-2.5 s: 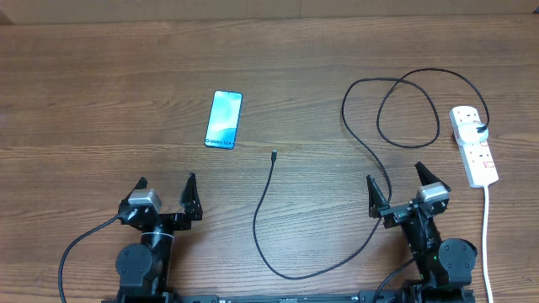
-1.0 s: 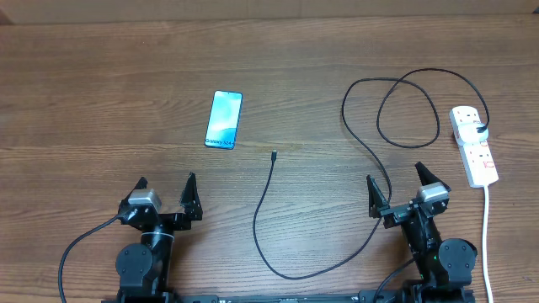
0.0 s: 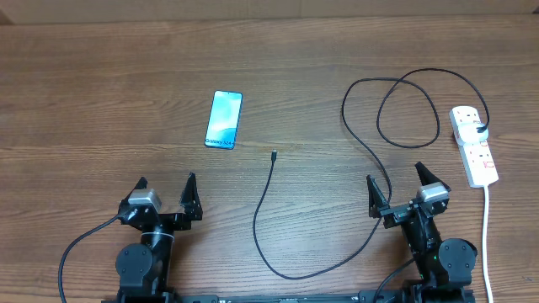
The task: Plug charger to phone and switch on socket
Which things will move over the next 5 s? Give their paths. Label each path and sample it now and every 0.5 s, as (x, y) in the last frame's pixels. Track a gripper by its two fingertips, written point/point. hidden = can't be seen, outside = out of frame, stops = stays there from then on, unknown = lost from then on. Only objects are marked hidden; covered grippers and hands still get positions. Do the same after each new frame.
robot's left gripper: (146, 181)/(188, 176) (142, 172)/(185, 170) (93, 171)/(155, 181) outside/(93, 195) outside/(122, 11) (142, 9)/(192, 10) (179, 82)/(215, 77) (197, 110)/(222, 107) (207, 122)/(242, 123) (205, 119)/(240, 118) (211, 119)/(242, 118)

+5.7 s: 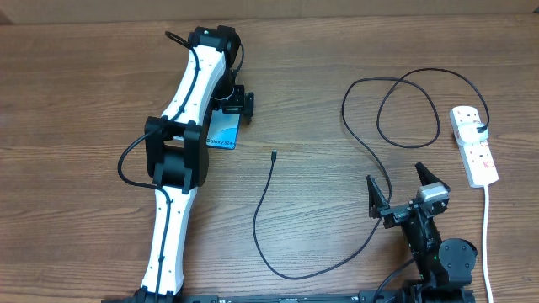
blue-screen Galaxy phone: (224, 120) (224, 120) (227, 120) (227, 120) (227, 120) (227, 120) (227, 120) (227, 120) (235, 115) (245, 108) (246, 107)
robot's left gripper: (211, 122)/(247, 121) (212, 121)/(242, 121) (213, 118)/(242, 119) (212, 118)/(242, 118) (209, 118)/(244, 120) (213, 117)/(242, 118) (214, 119)/(240, 120) (216, 119)/(238, 120) (215, 108)/(239, 107) (233, 109)/(256, 105) (236, 108)/(259, 104)

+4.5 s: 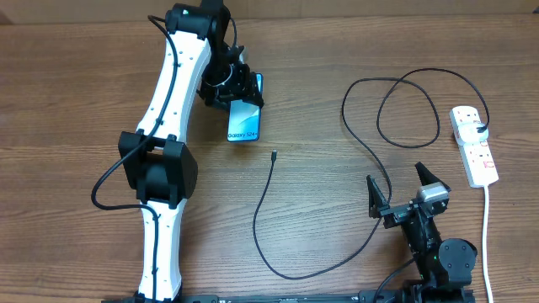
blue-screen Galaxy phone: (245, 108) (246, 107) (248, 106) (248, 106) (248, 108) (260, 115) (267, 116) stops
robot's left gripper: (233, 109)/(256, 105) (236, 108)/(259, 104) (236, 108)/(259, 104) (236, 107)/(259, 104) (236, 109)/(259, 106) (249, 116)/(272, 114) (256, 117)/(279, 115) stops
robot's right gripper: (371, 176)/(416, 164) (372, 175)/(411, 164) (378, 156)/(417, 147) (332, 114)/(354, 122) (276, 135)/(298, 137) (258, 129)/(282, 132) (261, 126)/(274, 130) (263, 125)/(271, 128) (263, 124)/(273, 128) (262, 125)/(271, 128) (263, 128)/(266, 129)

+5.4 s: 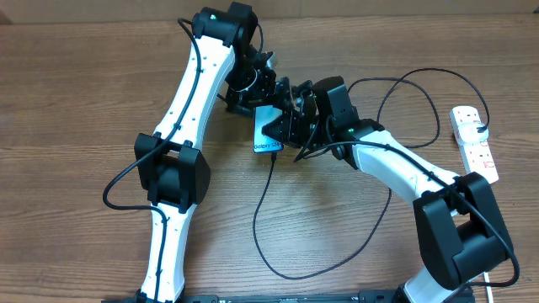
blue-screen Galaxy phone: (269, 118) (272, 109) (275, 90) (271, 80) (271, 74) (271, 69) (272, 67) (272, 67) (271, 67) (272, 66) (267, 83)
robot's left gripper: (254, 116)/(290, 112) (249, 109)/(283, 102) (266, 77)/(277, 66) (284, 62)/(285, 55) (283, 60)/(284, 56) (283, 59)/(284, 55) (284, 60)/(285, 56) (285, 59)/(286, 57) (285, 60)/(286, 57) (286, 59)/(286, 59) (273, 81)/(274, 81)
robot's right gripper: (266, 130)/(266, 130) (269, 120)/(269, 120) (270, 104)/(270, 104) (267, 93)/(267, 93) (266, 88)/(266, 88) (267, 81)/(267, 81) (266, 83)/(266, 83) (266, 83)/(266, 83) (265, 84)/(265, 84) (265, 84)/(265, 85) (262, 101)/(272, 112)

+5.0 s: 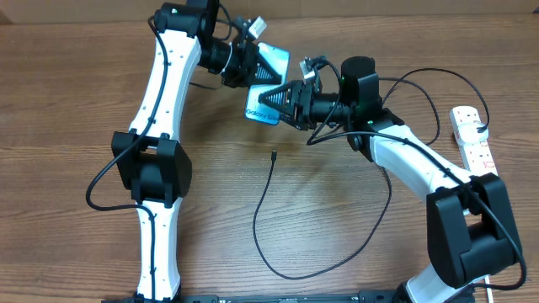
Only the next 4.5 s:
blue-screen Galaxy phone: (267, 83) (228, 108) (221, 108) (220, 108) (220, 108) (220, 106) (221, 105) stops
black charger cable: (375, 157) (375, 157) (375, 157) (375, 157) (375, 157) (375, 157) (379, 156) (385, 156) (388, 157) (390, 157)
robot's left gripper: (273, 81)/(274, 81) (232, 105)/(232, 105) (225, 106)/(225, 106) (224, 105)/(225, 105) (224, 105)/(225, 105) (225, 103)/(225, 103) (226, 102)/(226, 102) stops
robot's right gripper: (262, 101)/(272, 112) (261, 135)/(287, 146) (278, 149)/(281, 149) (278, 152)/(284, 154) (276, 155)/(282, 156) (276, 155)/(278, 155) (289, 150)/(289, 150) (333, 146)/(333, 146) (330, 156)/(339, 156) (331, 163)/(338, 163)

